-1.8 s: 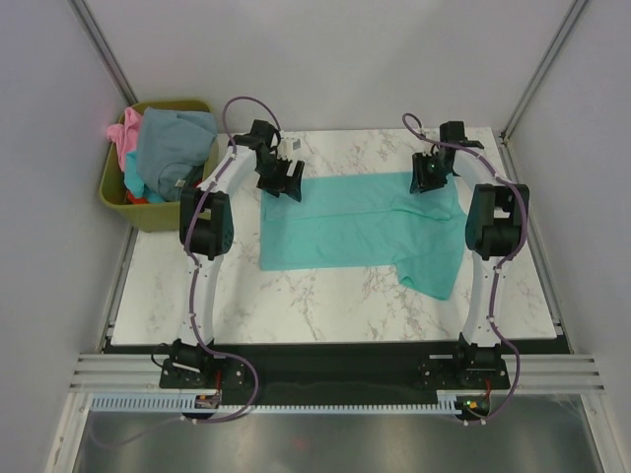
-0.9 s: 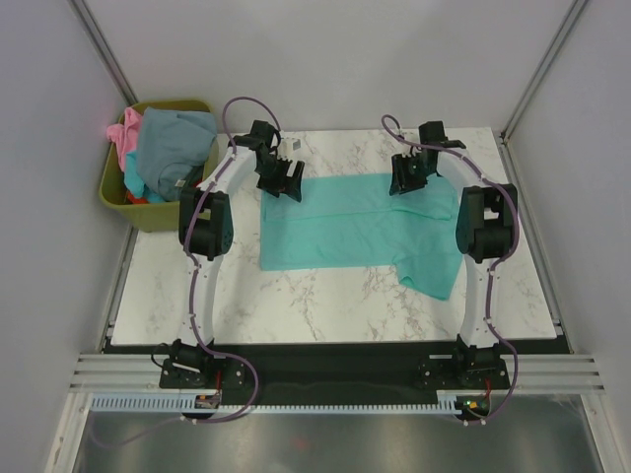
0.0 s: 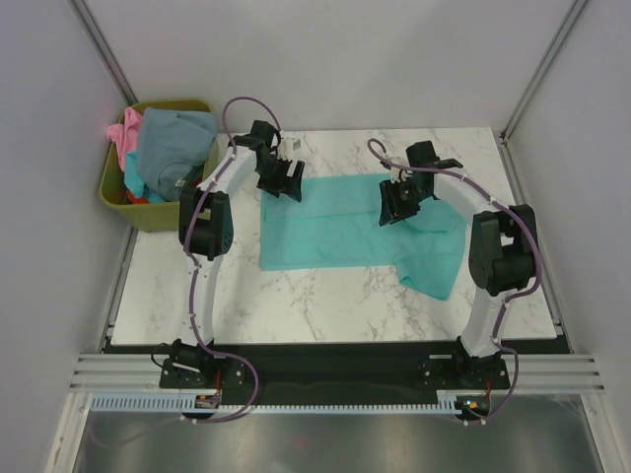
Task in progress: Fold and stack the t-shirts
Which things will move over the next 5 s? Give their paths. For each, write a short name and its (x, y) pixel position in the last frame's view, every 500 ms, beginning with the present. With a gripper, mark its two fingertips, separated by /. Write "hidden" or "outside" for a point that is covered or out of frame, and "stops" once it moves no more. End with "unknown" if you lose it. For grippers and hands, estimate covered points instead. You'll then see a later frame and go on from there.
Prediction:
teal t-shirt: (370, 227) (370, 227) (370, 227) (365, 218) (368, 208) stops
robot's left gripper: (279, 196)/(300, 201) (279, 196)/(300, 201) (277, 196)/(299, 201) (268, 183)/(290, 191) (270, 174)/(292, 184) (269, 146)/(295, 157) (257, 201)/(283, 209) (251, 215)/(276, 227) (246, 218)/(271, 231) stops
robot's right gripper: (381, 223)/(389, 222) (402, 189)/(411, 188) (420, 196)/(428, 196) (422, 190)/(430, 191) (422, 179)/(430, 180) (428, 172)/(440, 170) (446, 234)/(456, 224) (450, 268)/(456, 256) (441, 273)/(444, 261) (443, 264)/(446, 250) (442, 275)/(445, 262)

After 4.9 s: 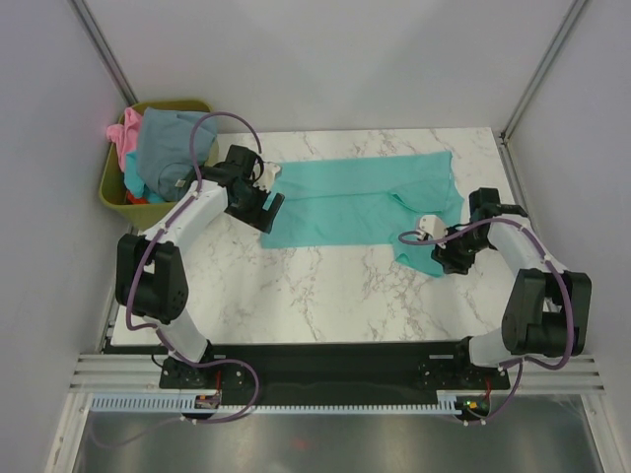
robot's left gripper: (244, 218)/(269, 230) (244, 218)/(269, 230) (244, 219)/(269, 231) (243, 222)/(268, 234) (236, 232)/(262, 244) (232, 231)/(258, 240) (264, 240)/(279, 243) (261, 242)/(275, 244) (264, 242)/(269, 243) (264, 239)/(264, 239) (263, 205)/(263, 205)
robot's right gripper: (443, 272)/(445, 258) (437, 278)/(440, 264) (433, 281)/(435, 268) (435, 274)/(435, 274) (437, 251)/(437, 251) (437, 238)/(437, 238) (430, 238)/(430, 238) (430, 237)/(430, 237) (429, 237)/(429, 237) (429, 230)/(429, 230) (433, 186)/(433, 186)

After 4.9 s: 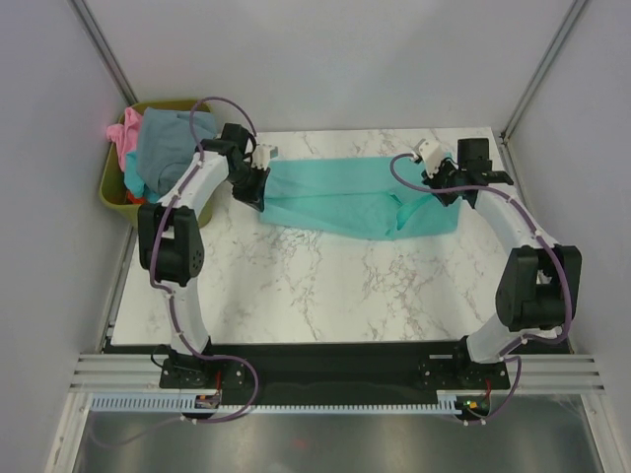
teal t-shirt: (364, 196) (363, 190) (360, 186) (357, 185) (357, 185) (357, 185) (359, 184) (356, 191) stops
robot's left gripper: (262, 210)/(262, 210) (263, 196)/(263, 196) (260, 184)/(260, 184) (250, 171)/(270, 178) (262, 177)/(279, 183) (273, 184)/(288, 189) (274, 195)/(290, 201) (288, 225)/(304, 234) (265, 189)/(284, 197) (264, 198)/(279, 203) (271, 205)/(274, 206)
robot's right gripper: (432, 192)/(432, 192) (435, 149)/(435, 149) (431, 146)/(431, 146) (428, 149)/(448, 138) (417, 167)/(438, 166) (408, 181)/(424, 186) (411, 171)/(429, 176) (406, 157)/(423, 160) (419, 141)/(437, 145) (421, 173)/(435, 184) (420, 174)/(432, 183)

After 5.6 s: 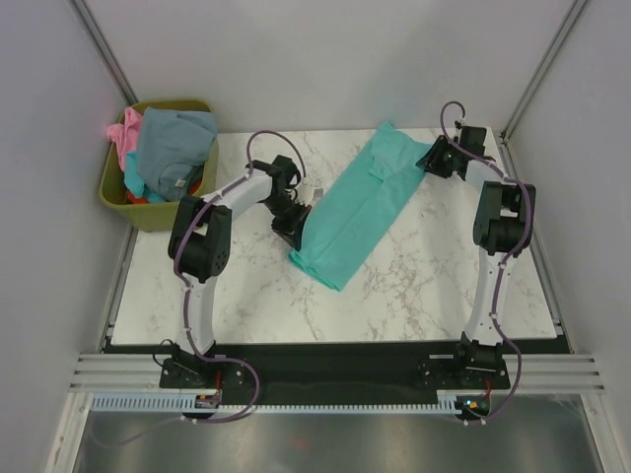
teal t-shirt: (363, 205) (362, 213) (361, 219) stops
robot's left gripper: (299, 249)/(299, 249) (316, 271)/(316, 271) (328, 279)/(328, 279) (324, 267)/(338, 281) (318, 267)/(335, 278) (294, 279)/(314, 285) (291, 283)/(311, 288) (291, 287)/(310, 293) (333, 207)/(350, 212) (301, 275)/(318, 270) (309, 274)/(323, 268)
robot's right gripper: (416, 165)/(425, 170) (396, 162)/(404, 166) (384, 156)/(392, 160) (399, 156)/(412, 162) (404, 236)/(413, 246) (390, 283)/(400, 290) (388, 292)/(399, 300) (384, 291)/(395, 298) (386, 280)/(400, 286) (386, 283)/(399, 289) (380, 287)/(392, 294)

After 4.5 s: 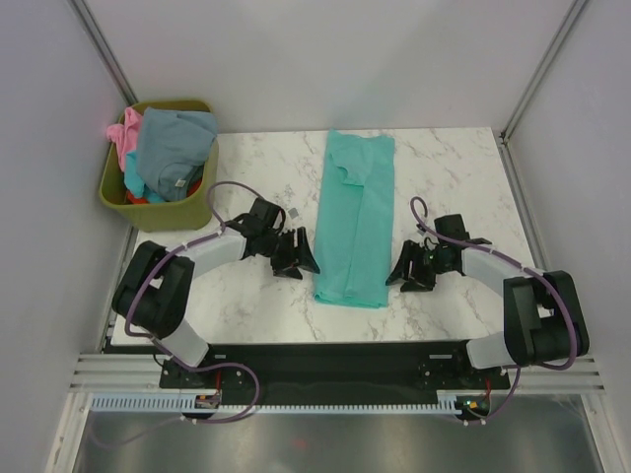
teal t-shirt: (357, 219) (357, 219) (357, 219) (356, 219) (357, 207) (358, 191) (358, 184) stops
robot's left gripper: (302, 275)/(319, 270) (309, 275)/(323, 268) (315, 285)/(326, 279) (322, 284)/(323, 284) (330, 269)/(330, 269) (339, 226)/(339, 226) (334, 190)/(334, 190) (339, 178)/(339, 178) (328, 165)/(343, 165) (323, 191)/(333, 189) (341, 204)/(352, 202)
robot's right gripper: (386, 283)/(399, 289) (380, 287)/(391, 294) (378, 292)/(386, 297) (376, 297)/(377, 298) (379, 278)/(379, 278) (386, 228)/(386, 228) (384, 195)/(384, 195) (385, 178)/(385, 178) (385, 171)/(394, 175) (396, 184)/(404, 189) (367, 199)/(374, 204)

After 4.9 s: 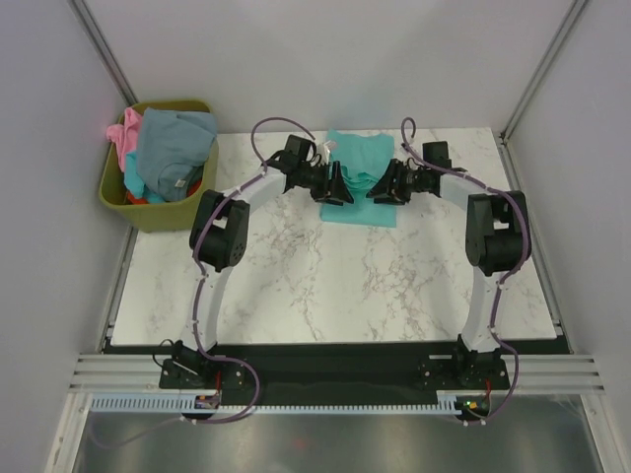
teal t-shirt: (360, 179) (360, 184) (363, 200) (361, 201) (360, 202) (360, 202) (360, 202) (360, 202) (360, 202) (363, 201) (363, 194)
robot's left gripper: (343, 203)/(353, 201) (334, 212)/(346, 210) (331, 237)/(345, 236) (330, 237)/(345, 237) (326, 233)/(348, 235) (314, 222)/(337, 221) (307, 249)/(329, 245) (313, 249)/(334, 243) (322, 247)/(337, 242) (336, 244)/(341, 240) (338, 218)/(343, 215)
robot's right gripper: (368, 196)/(375, 201) (371, 208)/(380, 213) (375, 228)/(384, 233) (371, 209)/(380, 214) (379, 180)/(388, 184) (395, 216)/(404, 223) (392, 242)/(400, 251) (387, 247)/(396, 256) (385, 244)/(393, 252) (391, 249)/(391, 249) (395, 220)/(395, 220)

